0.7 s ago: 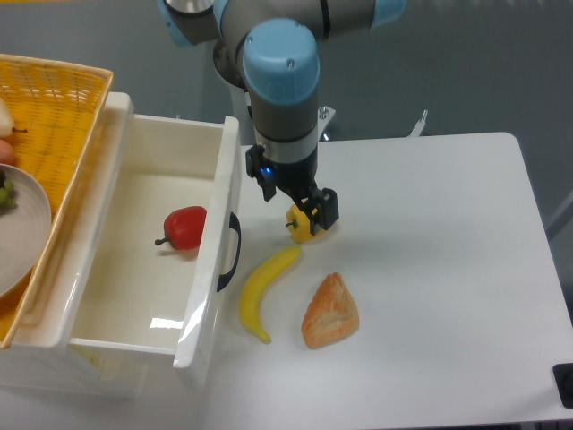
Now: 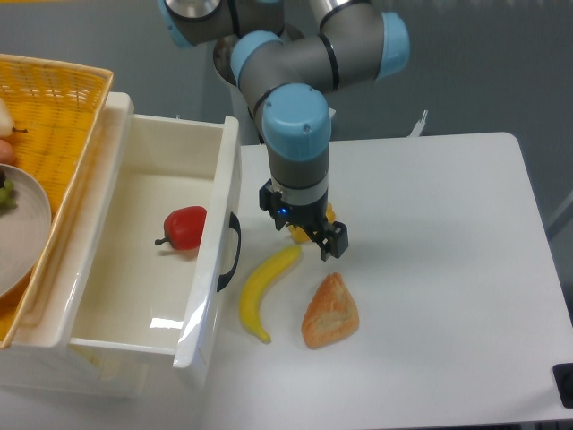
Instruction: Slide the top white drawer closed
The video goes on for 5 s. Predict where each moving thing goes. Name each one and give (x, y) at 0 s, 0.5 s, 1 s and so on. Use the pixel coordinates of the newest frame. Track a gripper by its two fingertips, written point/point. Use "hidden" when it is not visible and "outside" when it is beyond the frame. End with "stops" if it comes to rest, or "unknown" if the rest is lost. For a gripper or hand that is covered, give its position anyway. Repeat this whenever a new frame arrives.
top white drawer with black handle: (150, 238) (150, 238) (150, 238) (150, 238) (150, 238) (146, 239) (137, 239) (123, 237) (104, 234) (88, 232) (78, 231)
red bell pepper: (184, 228) (184, 228) (184, 228) (184, 228) (184, 228) (181, 228) (173, 228) (158, 225) (139, 223) (124, 221) (114, 220)
gripper: (324, 256)/(282, 227) (330, 258)/(286, 236) (332, 266)/(283, 256) (321, 274)/(271, 265) (314, 276)/(265, 266) (305, 280)/(256, 269) (298, 281)/(248, 269) (281, 282)/(231, 269) (261, 282)/(211, 268) (244, 282)/(195, 266) (232, 283)/(184, 266)

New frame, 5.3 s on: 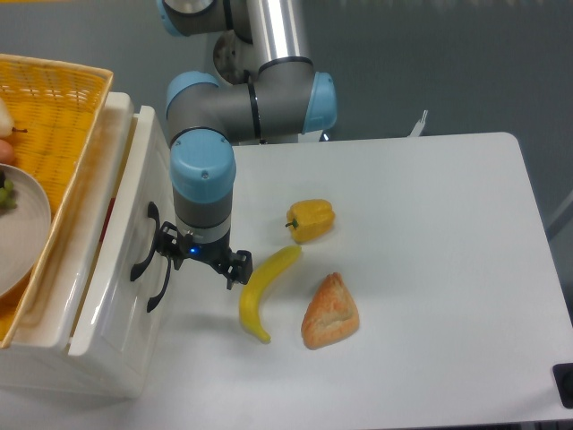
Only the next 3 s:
gripper: (230, 284)/(181, 266) (226, 283)/(177, 265) (225, 283)/(177, 265) (220, 282)/(172, 263) (224, 283)/(176, 264) (270, 285)/(222, 266) (319, 277)/(273, 255)

